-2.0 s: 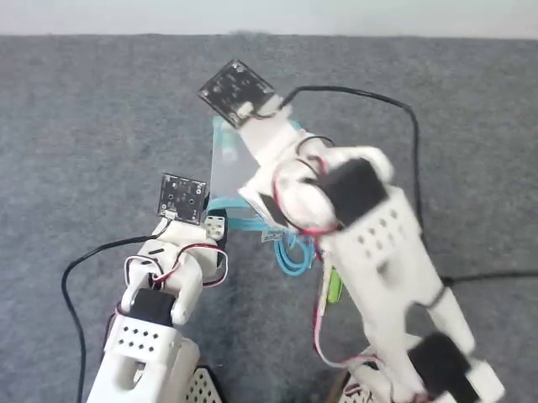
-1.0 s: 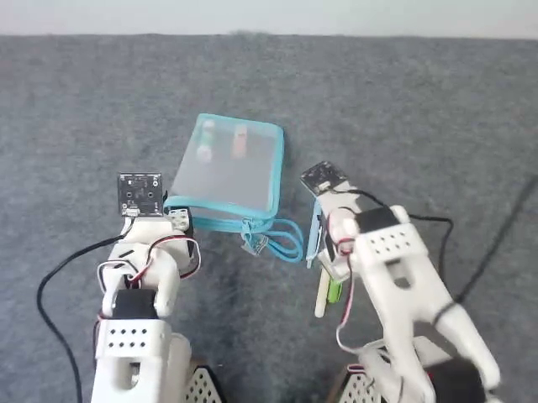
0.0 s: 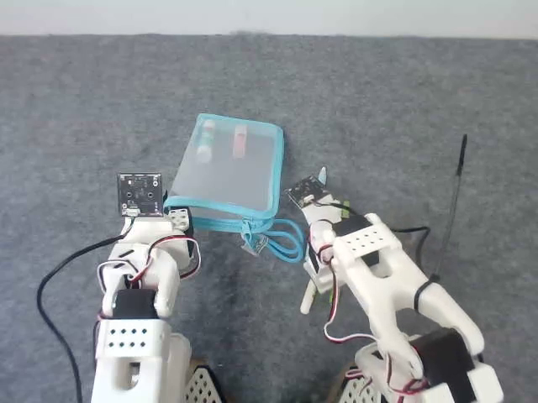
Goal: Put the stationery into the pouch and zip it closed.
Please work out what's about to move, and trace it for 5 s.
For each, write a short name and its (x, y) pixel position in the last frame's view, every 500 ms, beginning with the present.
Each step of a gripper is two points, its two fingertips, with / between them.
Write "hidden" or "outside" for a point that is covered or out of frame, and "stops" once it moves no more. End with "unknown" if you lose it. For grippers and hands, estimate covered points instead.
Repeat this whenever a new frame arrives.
translucent pouch with blue trim: (229, 172) (229, 172) (236, 171) (237, 170) (237, 170) (230, 161) (227, 160) stops
green and black pen: (340, 251) (340, 250) (326, 241) (289, 257) (261, 224) hidden hidden (214, 176) stops
white pastel pen: (323, 261) (322, 262) (322, 262) (322, 262) (322, 262) (322, 262) (322, 262) (322, 262) (322, 262) (339, 251) (358, 221)
teal and white glue stick: (206, 141) (206, 141) (209, 140) (210, 140) (210, 140) (192, 138) stops
pink eraser: (240, 141) (240, 141) (243, 139) (244, 139) hidden hidden hidden (220, 129) stops
left gripper: (165, 194)/(170, 195) (165, 194)/(170, 195) (175, 193)/(180, 194) (177, 193)/(182, 194) (179, 193)/(184, 194) (183, 192)/(188, 193) (180, 192)/(185, 193) (174, 192)/(179, 193) stops
right gripper: (320, 244)/(339, 236) (335, 238)/(343, 236) (319, 236)/(327, 232) (275, 250)/(281, 244) (245, 215)/(251, 209) (217, 181)/(230, 171) (249, 195)/(265, 186) (296, 221)/(315, 214) (305, 245)/(324, 237) (329, 235)/(340, 231) (351, 207)/(361, 205)

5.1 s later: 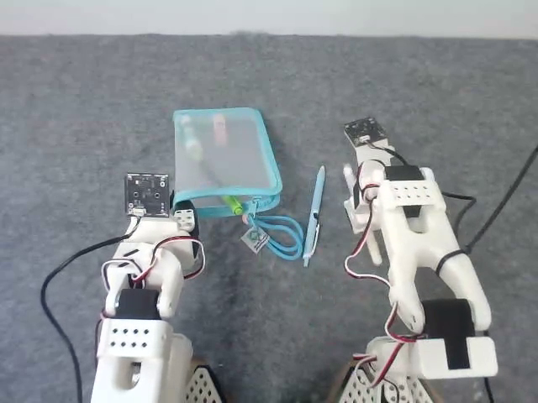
green and black pen: (214, 176) (214, 176) (214, 176) (214, 176) (214, 176) (214, 176) (214, 176) (215, 172) (216, 167) (218, 165) (222, 167)
white pastel pen: (362, 215) (362, 216) (367, 222) (329, 229) (295, 258) (289, 262) (285, 254) hidden hidden hidden (216, 179)
teal and white glue stick: (191, 139) (191, 139) (191, 139) (191, 139) (191, 139) (191, 139) (191, 139) (186, 139) stops
right gripper: (355, 201)/(366, 199) (355, 207)/(372, 204) (360, 214)/(368, 212) (329, 233)/(336, 228) (294, 262)/(300, 256) (280, 260)/(285, 253) (277, 252)/(282, 245) (253, 223)/(261, 216) (230, 195)/(240, 186) (215, 166)/(228, 156) (262, 174)/(280, 164)

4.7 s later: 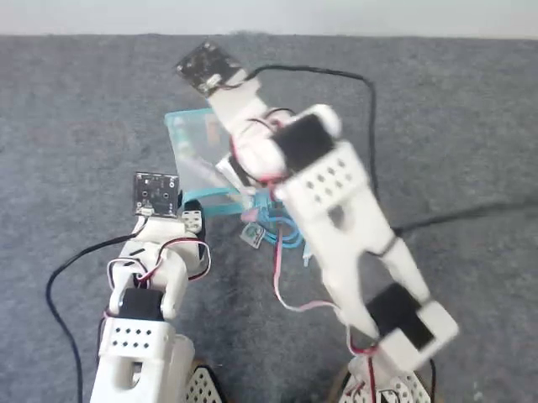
translucent pouch with blue trim: (222, 160) (223, 160) (210, 165) (210, 165) (210, 165) (210, 165) (210, 165) (214, 163) (219, 162) (224, 160) (224, 160)
green and black pen: (221, 168) (222, 167) (210, 172) (210, 172) (210, 172) (210, 172) (210, 172) (213, 171) (219, 169) (223, 168) (223, 168)
white pastel pen: (215, 180) (216, 178) (200, 182) (200, 182) (200, 182) (200, 182) (200, 182) (204, 181) (211, 179) (217, 177) (217, 177)
light blue pen: (314, 217) (314, 217) (307, 204) hidden (308, 211) (307, 211) (314, 213) (310, 223) (295, 237) (283, 248) (282, 247)
left gripper: (180, 191)/(185, 192) (177, 192)/(182, 193) (155, 194)/(160, 195) (155, 194)/(160, 195) (155, 194)/(160, 195) (155, 194)/(160, 195) (155, 194)/(160, 195) (160, 194)/(165, 194) (169, 193)/(174, 194) (177, 192)/(182, 193) (177, 192)/(182, 193)
right gripper: (220, 154)/(238, 143) (289, 187)/(308, 179) (294, 222)/(312, 215) (300, 221)/(317, 213) (303, 209)/(313, 206) (300, 203)/(308, 201) (305, 202)/(314, 199) (301, 213)/(309, 210) (287, 232)/(293, 227) (272, 245)/(278, 238) (263, 239)/(268, 232)

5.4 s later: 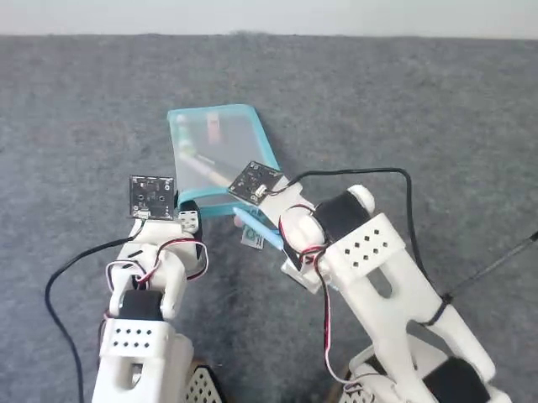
translucent pouch with blue trim: (224, 160) (223, 160) (217, 155) (209, 149) (214, 162) (215, 166) (215, 167) (215, 169) (215, 173) (223, 178) (211, 185)
green and black pen: (223, 168) (222, 167) (217, 162) (211, 155) (217, 167) (218, 171) (218, 172) (218, 174) (218, 177) (226, 184) (214, 192)
white pastel pen: (217, 177) (216, 176) (212, 171) (207, 166) (210, 178) (212, 181) (214, 182) (214, 183) (212, 186) (213, 190) (199, 198)
light blue pen: (283, 248) (277, 234) hidden hidden (207, 191) (209, 191) (212, 191) (212, 191) (209, 192) (208, 194) (195, 200)
teal and white glue stick: (185, 137) (184, 137) (176, 138) (168, 140) (176, 142) (179, 145) (180, 149) (179, 152) (183, 152) (200, 148) (185, 155)
pink eraser: (214, 128) (212, 128) (204, 128) (193, 125) (199, 133) (200, 137) (199, 141) (199, 143) (206, 146) (230, 147) (215, 153)
left gripper: (177, 192)/(182, 193) (177, 192)/(182, 193) (178, 191)/(183, 192) (179, 189)/(184, 190) (166, 190)/(172, 191) (167, 190)/(172, 191) (170, 190)/(175, 191) (171, 191)/(176, 191) (169, 193)/(174, 194) (163, 190)/(168, 190) (153, 193)/(158, 194)
right gripper: (271, 243)/(277, 236) (250, 216)/(255, 209) (221, 176)/(230, 169) (215, 148)/(233, 137) (265, 153)/(283, 143) (269, 172)/(289, 155) (262, 195)/(283, 168) (248, 208)/(281, 175) (241, 198)/(260, 175) (250, 207)/(275, 182) (244, 221)/(269, 196)

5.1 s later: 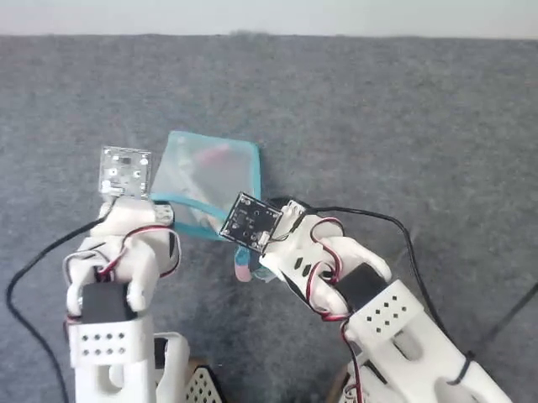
translucent pouch with blue trim: (208, 186) (213, 179) (211, 176) (217, 176) (218, 174) (217, 175) (225, 168) (231, 165) (231, 171) (236, 173) (239, 171)
green and black pen: (212, 193) (216, 181) (216, 177) (221, 175) (222, 174) (220, 174) hidden hidden hidden hidden hidden
white pastel pen: (197, 199) (204, 189) (203, 186) (209, 186) (210, 185) (208, 184) hidden hidden hidden hidden hidden
light blue pen: (192, 201) (200, 192) (201, 189) (207, 189) (208, 188) (207, 186) hidden hidden hidden hidden hidden
pink eraser: (212, 154) (209, 151) (204, 147) (208, 143) (208, 143) (209, 144) hidden hidden hidden hidden hidden
left gripper: (150, 194)/(156, 195) (159, 192)/(164, 193) (165, 196)/(170, 197) (171, 199)/(176, 200) (171, 199)/(176, 200) (171, 199)/(176, 200) (159, 195)/(179, 197) (176, 196)/(216, 209) (211, 204)/(251, 224) (214, 208)/(236, 220) (201, 207)/(207, 211)
right gripper: (243, 223)/(268, 199) (240, 222)/(267, 198) (238, 217)/(266, 191) (247, 211)/(277, 182) (250, 213)/(276, 179) (244, 217)/(262, 188) (256, 189)/(265, 178) (254, 182)/(259, 177) (246, 197)/(251, 192) (250, 202)/(255, 197) (252, 204)/(257, 199)

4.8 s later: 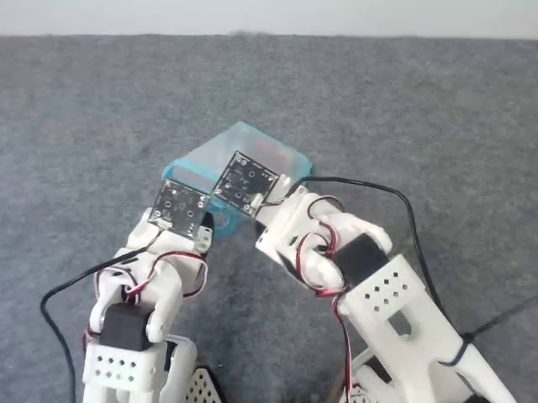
translucent pouch with blue trim: (238, 170) (240, 172) (242, 173) (244, 175) (251, 175) (258, 175) (279, 178) (296, 182) stops
green and black pen: hidden hidden hidden hidden hidden (272, 184) (293, 189) (313, 195) stops
white pastel pen: hidden hidden hidden hidden hidden (257, 170) (272, 169) (286, 168) stops
light blue pen: hidden hidden hidden hidden hidden (250, 176) (268, 182) (285, 189) stops
teal and white glue stick: hidden hidden hidden hidden hidden (267, 134) (277, 135) (286, 136) stops
pink eraser: hidden hidden hidden hidden hidden (293, 133) (300, 129) (308, 125) stops
left gripper: (204, 208)/(210, 212) (196, 204)/(203, 209) (187, 200)/(196, 207) (179, 196)/(188, 204) (184, 200)/(191, 205) (188, 203)/(195, 206) (211, 207)/(228, 213) (200, 202)/(236, 209) (142, 185)/(201, 188) (135, 181)/(205, 182) (151, 188)/(216, 190)
right gripper: (251, 204)/(256, 199) (253, 203)/(258, 198) (255, 202)/(260, 197) (256, 201)/(261, 196) (273, 201)/(281, 194) (289, 200)/(300, 191) (286, 216)/(295, 208) (277, 233)/(282, 227) (277, 232)/(283, 226) (294, 221)/(302, 214) (330, 213)/(339, 206)

